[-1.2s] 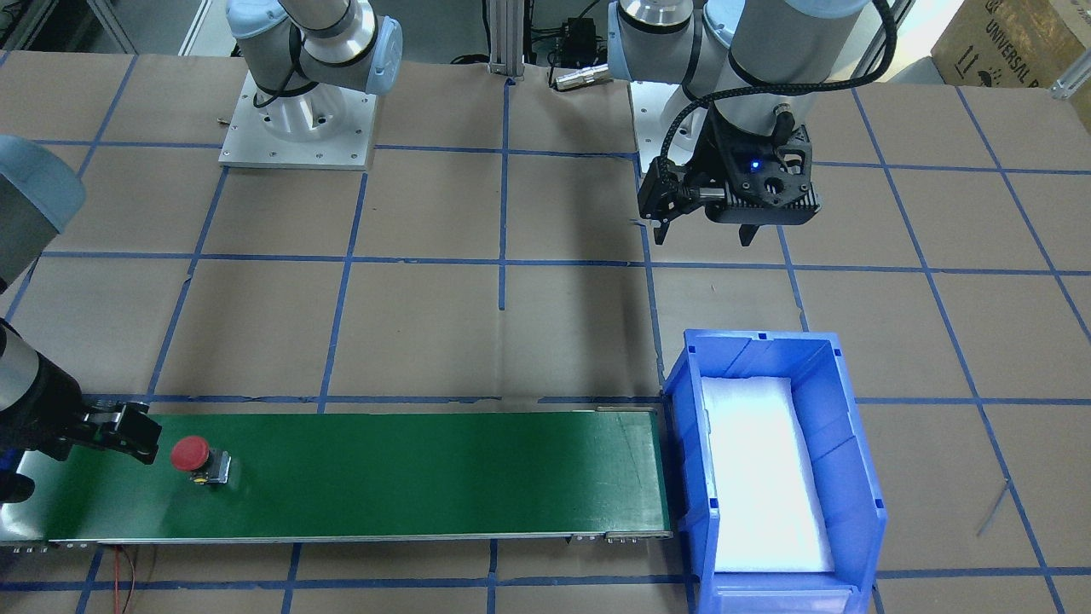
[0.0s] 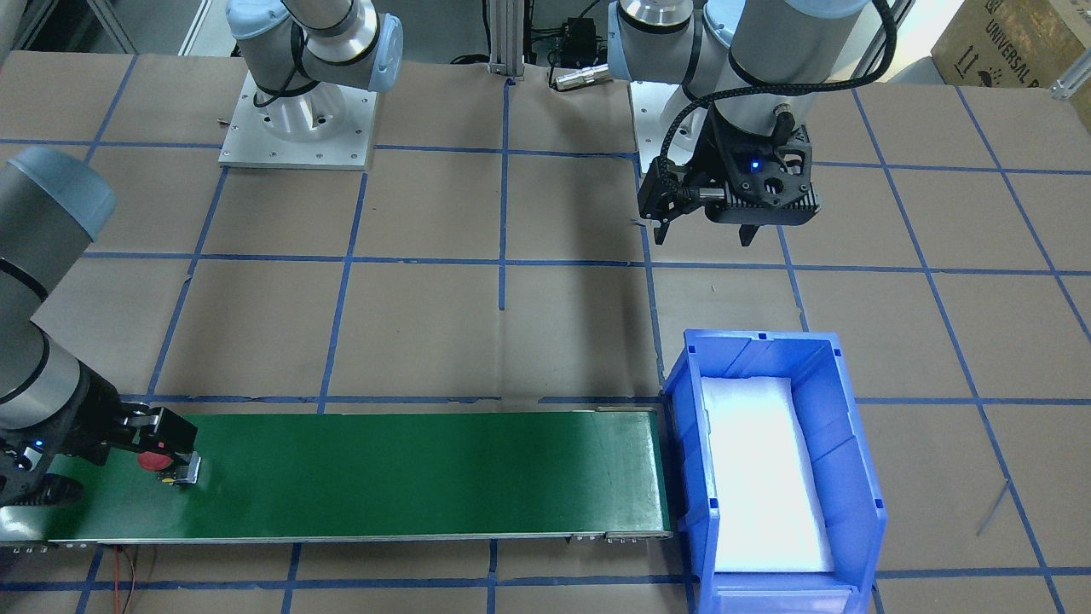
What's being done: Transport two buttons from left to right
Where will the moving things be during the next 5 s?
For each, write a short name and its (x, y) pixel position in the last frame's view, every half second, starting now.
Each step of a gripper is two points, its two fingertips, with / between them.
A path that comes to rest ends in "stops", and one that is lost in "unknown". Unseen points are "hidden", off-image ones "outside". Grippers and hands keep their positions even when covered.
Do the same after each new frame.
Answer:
red push button: (167, 464) (155, 465) (145, 466) hidden hidden hidden hidden hidden hidden hidden hidden
robot's right gripper: (184, 456)/(106, 456) (194, 459)/(118, 459) (182, 463)/(122, 464) (160, 464)/(130, 465) (58, 462)/(24, 463) outside outside outside outside outside outside

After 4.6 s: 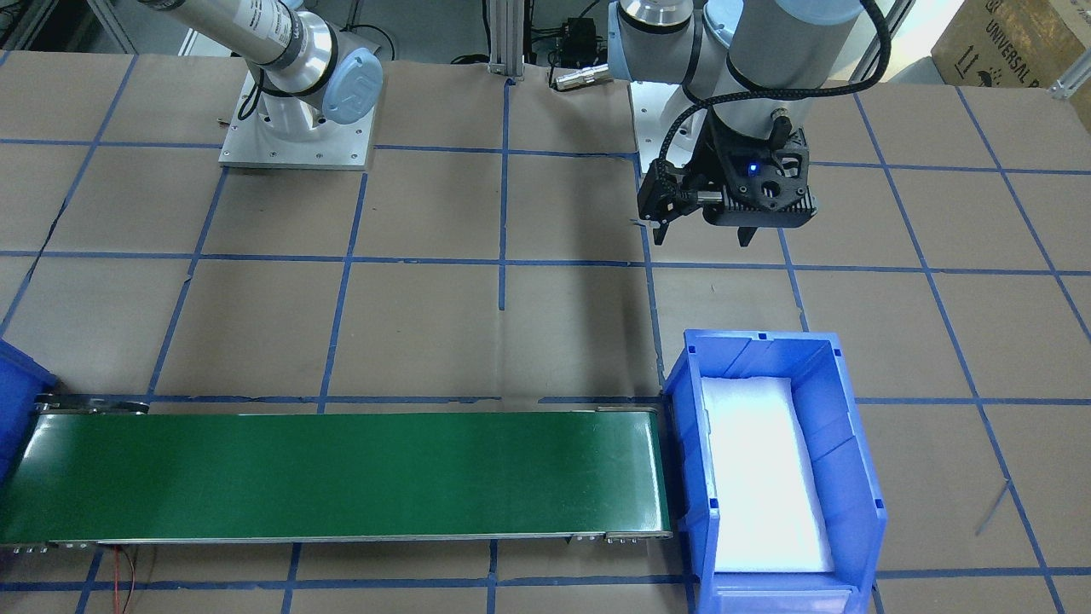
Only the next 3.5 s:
robot's right gripper: outside outside outside outside (139, 182)/(41, 179) (257, 224)/(163, 225) (278, 226)/(186, 228) (275, 229)/(183, 230)

